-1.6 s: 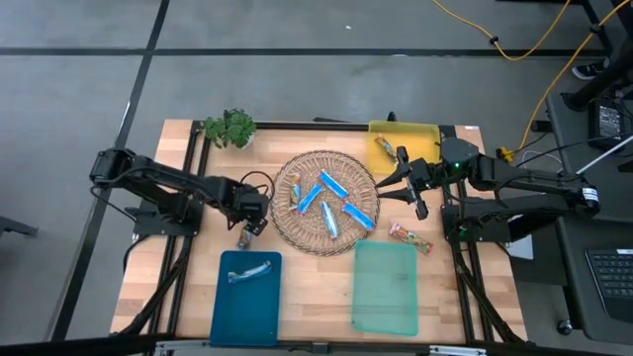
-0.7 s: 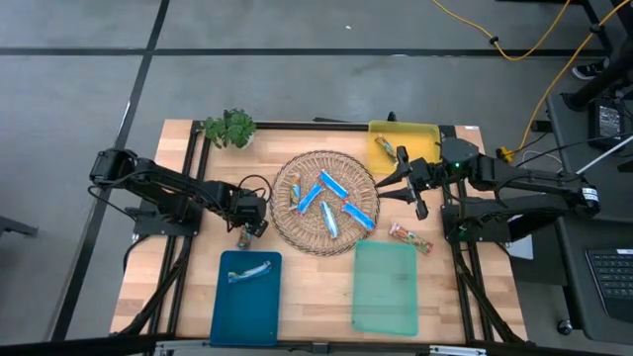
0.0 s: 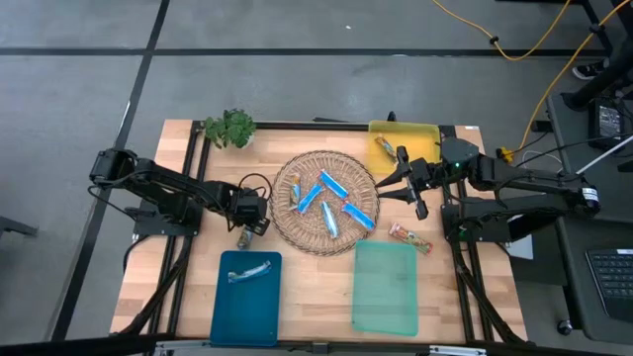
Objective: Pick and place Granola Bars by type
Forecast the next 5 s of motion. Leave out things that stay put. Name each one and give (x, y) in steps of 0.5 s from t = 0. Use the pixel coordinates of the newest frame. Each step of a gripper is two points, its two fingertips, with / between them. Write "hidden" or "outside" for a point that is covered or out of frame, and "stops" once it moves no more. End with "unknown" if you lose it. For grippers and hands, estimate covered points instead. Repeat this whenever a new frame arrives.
blue and tan granola bar: (249, 232) (252, 232) (254, 231) (256, 227) (262, 217) (252, 240) (242, 262) (236, 282) (242, 290) (249, 298) (253, 305)
robot's left gripper: (250, 222)/(256, 225) (252, 224)/(254, 225) (258, 223)/(259, 224) (261, 220)/(263, 221) (271, 203)/(271, 205) (263, 207)/(263, 209) (243, 252)/(242, 254) (240, 282)/(238, 284) (252, 289)/(252, 292) (260, 286)/(260, 288) (264, 297)/(265, 299)

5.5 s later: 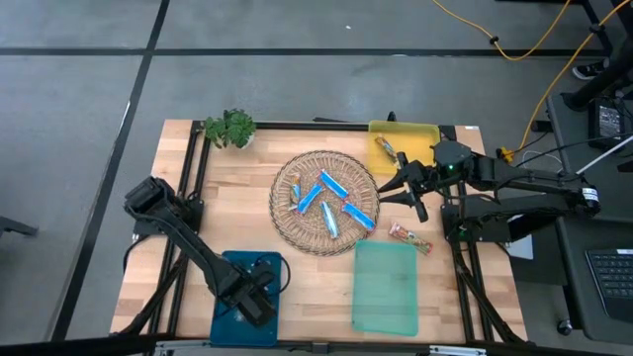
robot's left gripper: (260, 293)/(261, 294) (258, 294)/(259, 295) (256, 293)/(260, 297) (258, 293)/(263, 298) (281, 285)/(286, 291) (289, 228)/(293, 233) (273, 182)/(278, 188) (273, 175)/(278, 181) stops
robot's right gripper: (379, 200)/(377, 192) (380, 200)/(377, 193) (381, 202)/(378, 194) (381, 202)/(378, 194) (380, 202)/(378, 194) (372, 194)/(370, 185) (376, 207)/(375, 190) (366, 220)/(369, 205) (359, 221)/(365, 207) (358, 219)/(366, 206) (356, 213)/(358, 208)

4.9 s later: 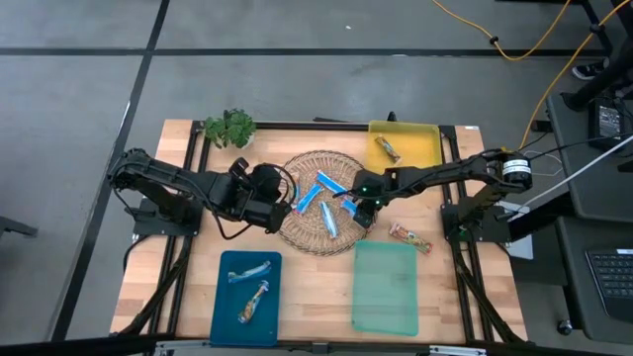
blue bar with pink ends: (357, 214) (357, 214) (357, 214) (358, 196) (364, 183) (364, 165) (362, 159) (363, 179) (365, 201) (370, 219) (376, 235)
robot's left gripper: (273, 176)/(278, 181) (273, 176)/(278, 181) (273, 174)/(278, 180) (250, 149)/(256, 155) (196, 132)/(202, 135) (228, 173)/(228, 178) (246, 188)/(246, 193) (252, 196)/(252, 200) stops
robot's right gripper: (356, 213)/(360, 207) (356, 212)/(356, 211) (356, 213)/(356, 213) (357, 193)/(357, 193) (365, 181)/(365, 180) (366, 163)/(366, 162) (365, 160)/(366, 159) (364, 179)/(364, 179) (368, 200)/(368, 200) (363, 217)/(363, 216) (371, 229)/(371, 228)

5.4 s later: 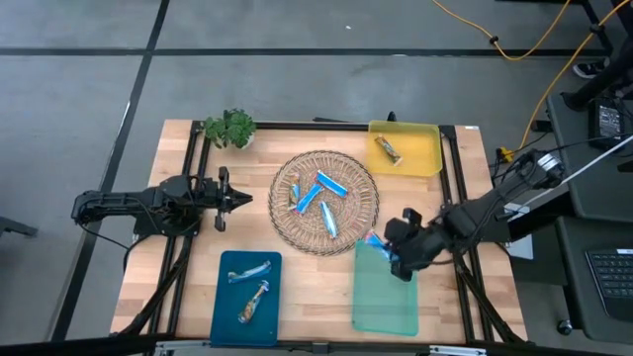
blue bar with pink ends: (382, 248) (386, 259) (388, 262) stops
robot's right gripper: (385, 248)/(385, 248) (386, 260)/(386, 260) (391, 263)/(391, 262) (389, 265)/(390, 263) (383, 265)/(384, 258) (396, 254)/(398, 246) (411, 235)/(413, 227) (434, 221)/(436, 215) (437, 243)/(440, 237) (432, 246)/(438, 237) (419, 253)/(432, 241)

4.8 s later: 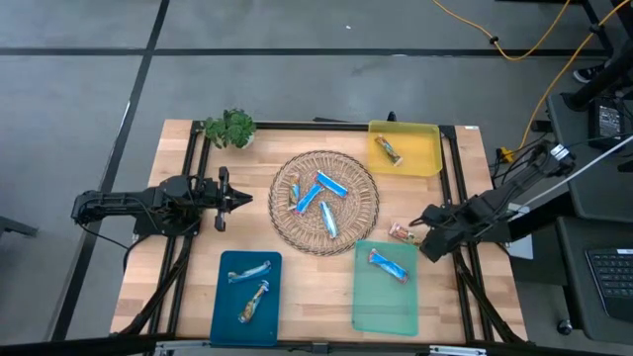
red and green granola bar: (410, 238) (410, 238) (410, 238) (410, 238) (410, 238) (408, 234) (408, 229) (406, 223) (404, 218) (401, 218) (400, 224)
robot's right gripper: (425, 249)/(437, 235) (418, 252)/(431, 243) (421, 254)/(435, 249) (416, 259)/(432, 255) (417, 251)/(432, 249) (415, 242)/(428, 241) (419, 242)/(420, 242) (415, 240)/(415, 240) (418, 229)/(419, 229) stops

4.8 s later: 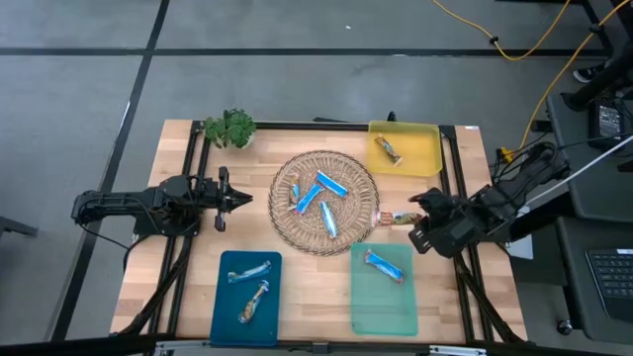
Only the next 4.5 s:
red and green granola bar: (400, 219) (400, 233) (398, 252) (394, 278) (385, 290) (379, 297) (377, 295) stops
robot's right gripper: (417, 226)/(417, 226) (418, 231)/(418, 231) (422, 245)/(422, 245) (416, 266)/(416, 265) (405, 272)/(405, 272) (394, 281)/(394, 281) (395, 285)/(395, 285) (395, 285)/(395, 285) (395, 289)/(395, 288) (393, 295)/(393, 290)

